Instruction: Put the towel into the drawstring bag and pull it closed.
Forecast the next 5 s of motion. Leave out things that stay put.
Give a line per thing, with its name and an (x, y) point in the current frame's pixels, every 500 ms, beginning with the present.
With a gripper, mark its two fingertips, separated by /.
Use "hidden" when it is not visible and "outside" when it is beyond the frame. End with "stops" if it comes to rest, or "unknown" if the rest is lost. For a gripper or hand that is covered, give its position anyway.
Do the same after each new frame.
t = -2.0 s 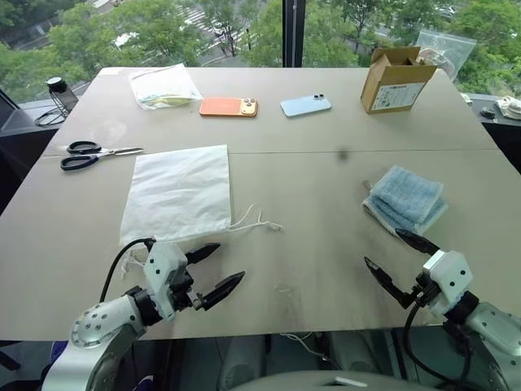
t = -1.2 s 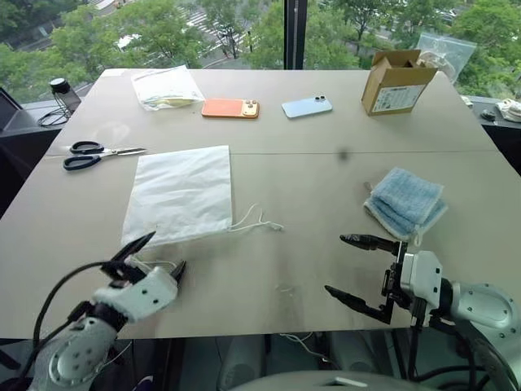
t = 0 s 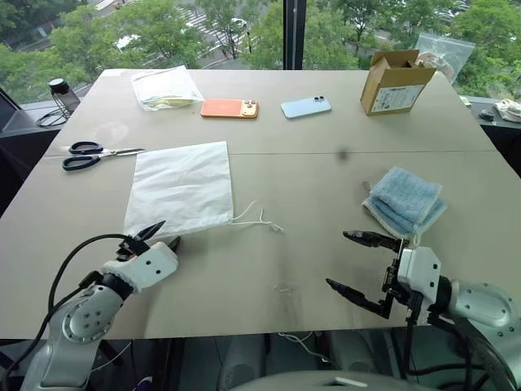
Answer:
white drawstring bag: (179, 191) (180, 189) (182, 187) (189, 186) (202, 187) (228, 202) stops
left gripper: (166, 220)/(181, 236) (168, 216)/(183, 233) (169, 217)/(185, 232) (178, 212)/(192, 223) (209, 218)/(220, 219) (238, 226)/(247, 232) (241, 218)/(254, 231) (244, 220)/(256, 234) (252, 218)/(264, 233) (260, 211)/(272, 228) (260, 205)/(273, 221)
right gripper: (343, 232)/(326, 279) (342, 231)/(325, 277) (342, 231)/(324, 276) (341, 230)/(323, 274) (340, 228)/(322, 272) stops

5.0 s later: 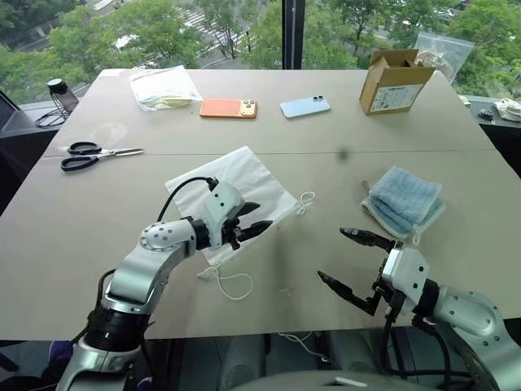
white drawstring bag: (230, 202) (227, 199) (223, 195) (224, 195) (226, 194) (225, 193) (224, 190) (225, 190) (224, 190) (224, 188) (224, 184)
left gripper: (260, 205)/(273, 221) (261, 205)/(270, 218) (250, 191)/(256, 194) (237, 198)/(251, 215) (214, 221)/(236, 247) (208, 221)/(232, 245) (208, 208)/(233, 232) (217, 211)/(240, 235) (211, 208)/(235, 231) (211, 204)/(235, 227) (212, 199)/(236, 220)
right gripper: (339, 229)/(317, 271) (339, 230)/(317, 272) (339, 226)/(317, 269) (341, 228)/(320, 271) (344, 229)/(326, 275) (344, 229)/(329, 275) (345, 229)/(328, 274) stops

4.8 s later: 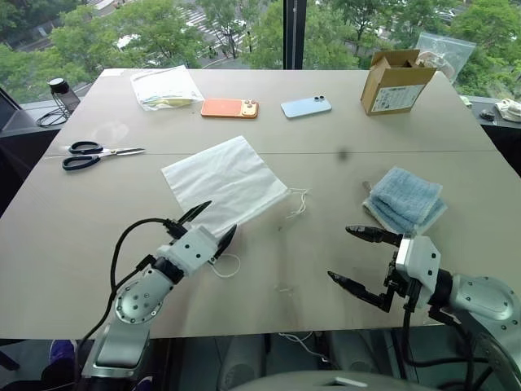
white drawstring bag: (225, 187) (224, 181) (225, 179) (227, 178) (230, 177) (233, 177) (235, 178) (243, 181) (244, 181) (249, 179) (244, 177)
blue towel: (405, 202) (405, 202) (405, 202) (404, 203) (403, 204) (401, 206) (395, 211) (324, 219) (278, 219) (281, 218) (273, 206)
left gripper: (212, 200)/(237, 224) (212, 196)/(234, 215) (233, 200)/(245, 208) (252, 200)/(257, 202) (257, 198)/(261, 200) (259, 200)/(263, 201) (259, 200)/(262, 201) (259, 207)/(261, 209) (260, 209)/(262, 212) (267, 191)/(270, 192) (269, 198)/(272, 199)
right gripper: (345, 227)/(327, 271) (346, 226)/(327, 269) (357, 208)/(335, 243) (396, 188)/(371, 210) (415, 183)/(392, 202) (412, 186)/(392, 206) (401, 202)/(392, 212) (328, 214)/(324, 219) (282, 214)/(279, 220) (281, 209)/(278, 216) (276, 198)/(272, 206)

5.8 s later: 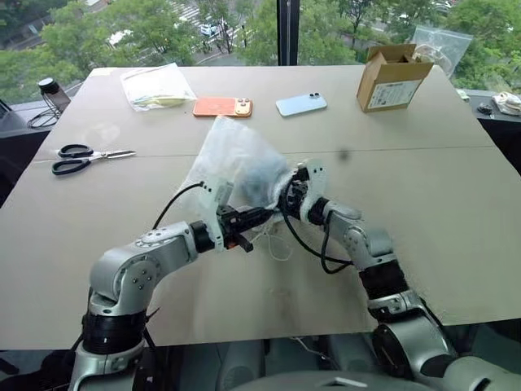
white drawstring bag: (236, 173) (241, 172) (241, 175) (239, 174) (238, 167) (239, 162) (248, 160) (245, 149) (241, 108) (299, 133) (354, 150)
blue towel: (260, 187) (260, 192) (258, 194) (252, 189) (249, 182) (247, 177) (254, 175) (248, 158) (232, 95) (298, 128) (361, 150)
left gripper: (271, 209)/(274, 211) (256, 204)/(260, 206) (246, 202)/(250, 205) (232, 193)/(239, 196) (217, 182)/(226, 188) (205, 182)/(218, 190) (211, 213)/(224, 219) (205, 174)/(212, 177) (116, 65)/(122, 70) (125, 119)/(130, 123) (201, 143)/(206, 146)
right gripper: (269, 181)/(263, 189) (294, 188)/(281, 205) (308, 196)/(295, 217) (320, 178)/(304, 198) (316, 170)/(307, 181) (312, 165)/(308, 168) (309, 167)/(304, 170) (327, 135)/(322, 138) (404, 27)/(399, 33) (452, 51)/(447, 56) (363, 77)/(358, 83)

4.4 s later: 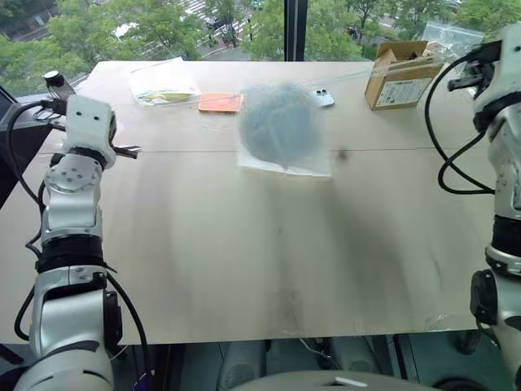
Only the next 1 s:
white drawstring bag: (283, 130) (360, 143) (330, 178)
blue towel: (281, 125) (367, 141) (335, 184)
left gripper: (108, 115)/(113, 119) (191, 138)/(197, 141) (238, 165)/(243, 167)
right gripper: (474, 51)/(469, 57) (366, 49)/(360, 54) (354, 190)/(352, 200)

